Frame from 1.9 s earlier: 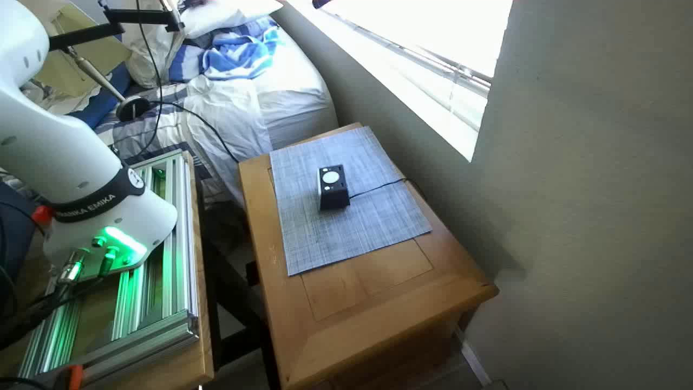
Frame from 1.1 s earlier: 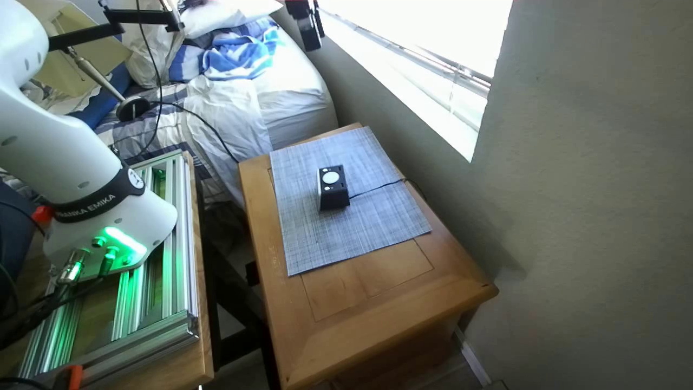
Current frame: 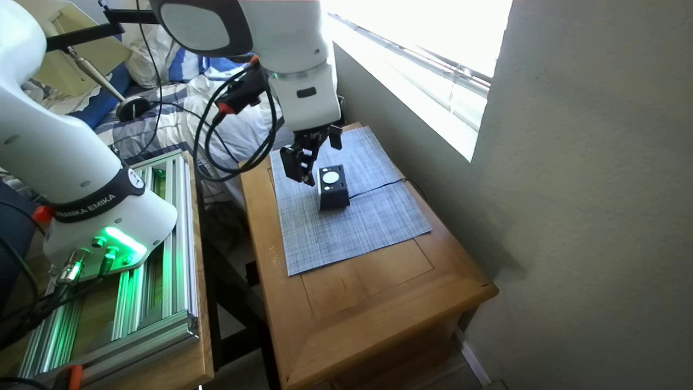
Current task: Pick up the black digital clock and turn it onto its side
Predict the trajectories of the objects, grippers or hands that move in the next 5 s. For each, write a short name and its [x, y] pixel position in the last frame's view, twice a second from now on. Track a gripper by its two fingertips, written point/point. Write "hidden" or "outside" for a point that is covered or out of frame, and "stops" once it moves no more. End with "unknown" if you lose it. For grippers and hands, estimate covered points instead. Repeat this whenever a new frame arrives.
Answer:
gripper: [309, 182]/[334, 149] [308, 181]/[334, 150] [305, 185]/[337, 160] [300, 181]/[336, 162] [301, 185]/[337, 171] [304, 193]/[338, 181] [311, 197]/[346, 186] [312, 198]/[346, 189] [312, 198]/[346, 190] stops

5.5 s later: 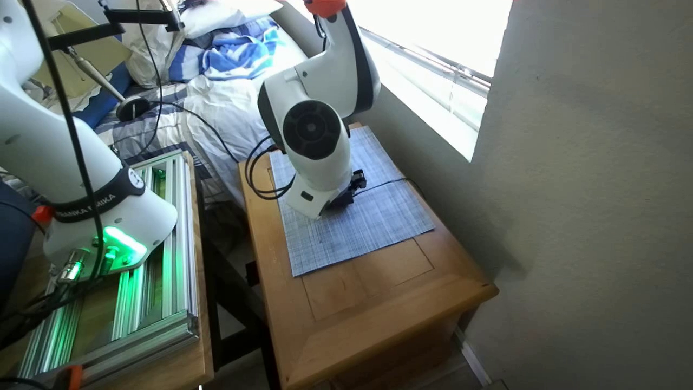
black digital clock: [337, 187] [338, 186] [340, 185] [341, 184] [340, 182] [340, 180] [341, 178] stops
gripper: [319, 198]/[348, 190] [321, 195]/[351, 186] [323, 192]/[352, 181] [323, 185]/[352, 173] [323, 181]/[351, 170] [322, 176]/[350, 165] [322, 172]/[350, 162] [324, 167]/[351, 158] [324, 164]/[351, 155] stops

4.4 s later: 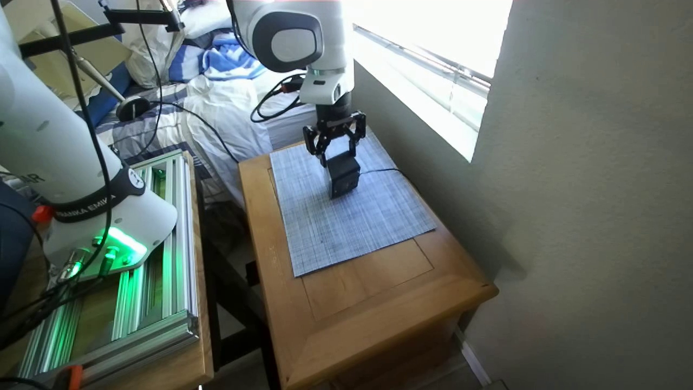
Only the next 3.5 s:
gripper: [324, 164]/[350, 155] [322, 162]/[348, 152] [320, 159]/[345, 149] [320, 156]/[350, 144] [329, 145]/[356, 128] [325, 138]/[342, 118] [314, 124]/[323, 105] unknown

